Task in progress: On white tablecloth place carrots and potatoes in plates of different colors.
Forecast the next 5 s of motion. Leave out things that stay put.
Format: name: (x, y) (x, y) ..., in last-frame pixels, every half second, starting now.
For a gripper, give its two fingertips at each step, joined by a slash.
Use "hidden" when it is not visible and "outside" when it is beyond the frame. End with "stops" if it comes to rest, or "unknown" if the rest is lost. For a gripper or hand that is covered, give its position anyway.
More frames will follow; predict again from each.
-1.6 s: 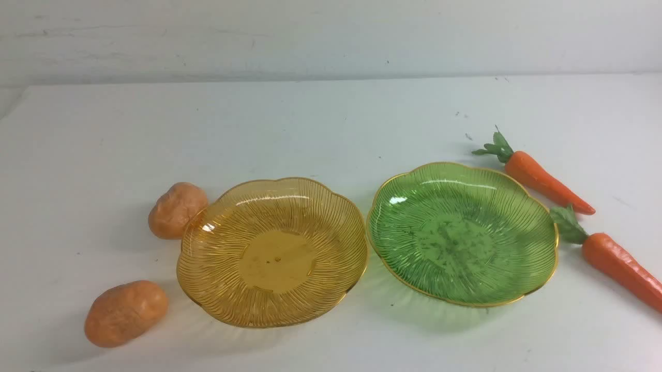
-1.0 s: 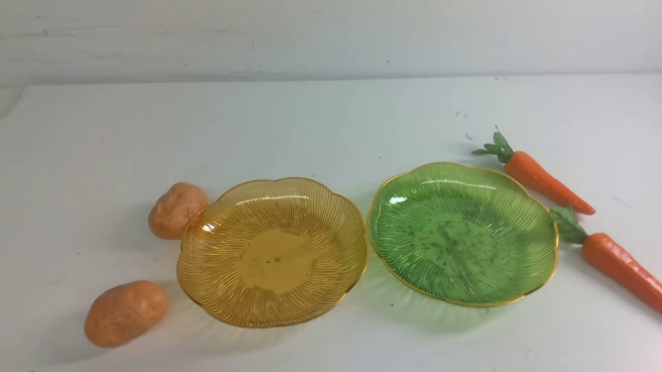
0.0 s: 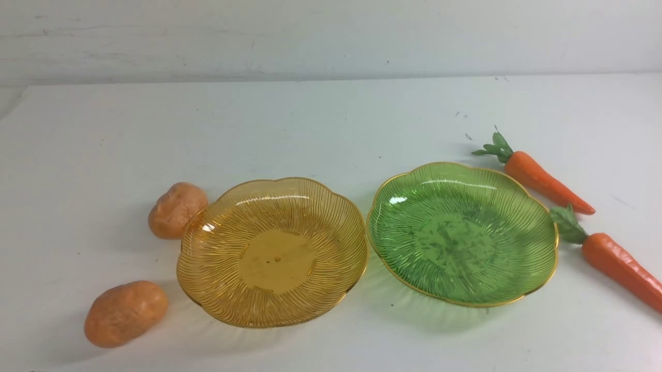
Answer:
small orange carrot: (539, 177) (539, 177) (539, 177) (539, 177) (539, 176) (541, 175) (549, 139) (528, 133) (472, 213) (463, 224) (463, 224)
robot's right gripper: outside outside outside outside (590, 182)/(627, 179) (537, 186)/(573, 175) (545, 194)/(561, 188) (513, 125)/(532, 125) (464, 216)/(504, 204) (562, 179)/(571, 177) (616, 266)/(644, 262)

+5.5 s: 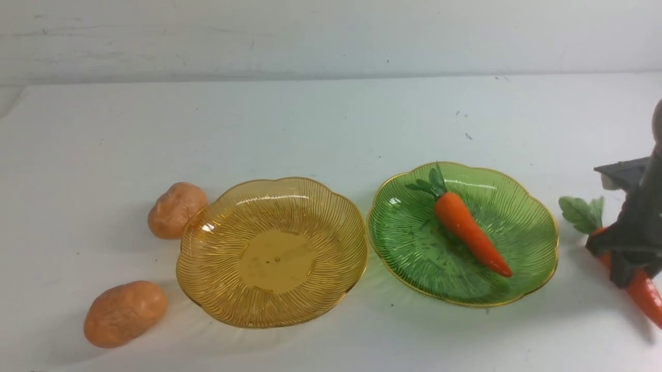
large orange carrot: (618, 259) (518, 170) (423, 243) stops
oval brown potato: (125, 313) (125, 313) (125, 313) (125, 313) (125, 313) (125, 313) (125, 313) (124, 313) (120, 311) (161, 252) (289, 238)
robot's left gripper: outside outside outside outside (57, 349)/(57, 349) (90, 330)/(90, 330) (63, 314)/(90, 316) (78, 282)/(133, 301) (100, 297)/(136, 310) (172, 173)/(205, 173) (264, 216)/(307, 219)
robot's right gripper: (620, 261)/(640, 257) (456, 217)/(475, 214) (441, 215)/(474, 204) (550, 215)/(550, 215) (618, 273)/(618, 273) (620, 283)/(620, 283) stops

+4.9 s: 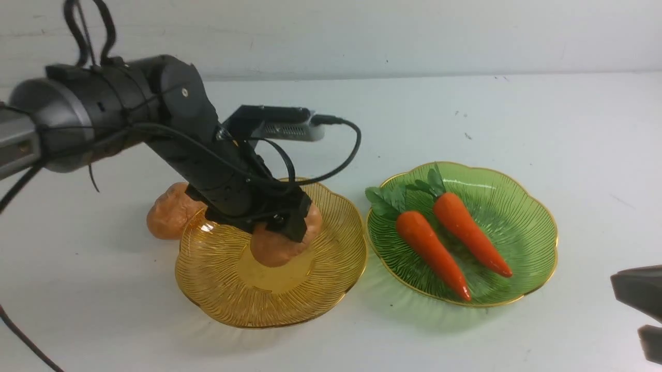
oval brown potato: (286, 233) (305, 258) (296, 252) (294, 252) (293, 251) (291, 245) (289, 247) stops
lumpy brown potato: (178, 211) (178, 211) (178, 211) (178, 211) (175, 209) (170, 191) (201, 160) (230, 210) (230, 221) stops
robot's left gripper: (263, 223)/(304, 227) (256, 180)/(300, 182) (131, 173)/(132, 173) (143, 169)/(185, 165) (156, 201)/(193, 197) (123, 132)/(154, 129) (225, 170)/(253, 171) (215, 188)/(257, 194) (230, 147)/(230, 147) (216, 117)/(216, 117) (199, 115)/(199, 115)
robot's right gripper: (620, 285)/(620, 285) (620, 285)/(620, 285) (620, 285)/(620, 285) (620, 283)/(620, 283) (623, 281)/(623, 281) (624, 281)/(624, 281) (624, 281)/(624, 281) outside outside outside outside

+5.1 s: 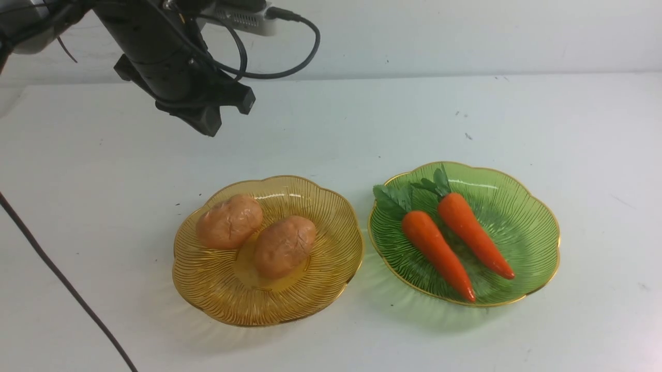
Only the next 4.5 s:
robot's left gripper: (199, 115)/(199, 115) (120, 112)/(120, 112) (29, 294)/(29, 294) (16, 279)/(16, 279) (25, 288)/(25, 288) outside outside stops

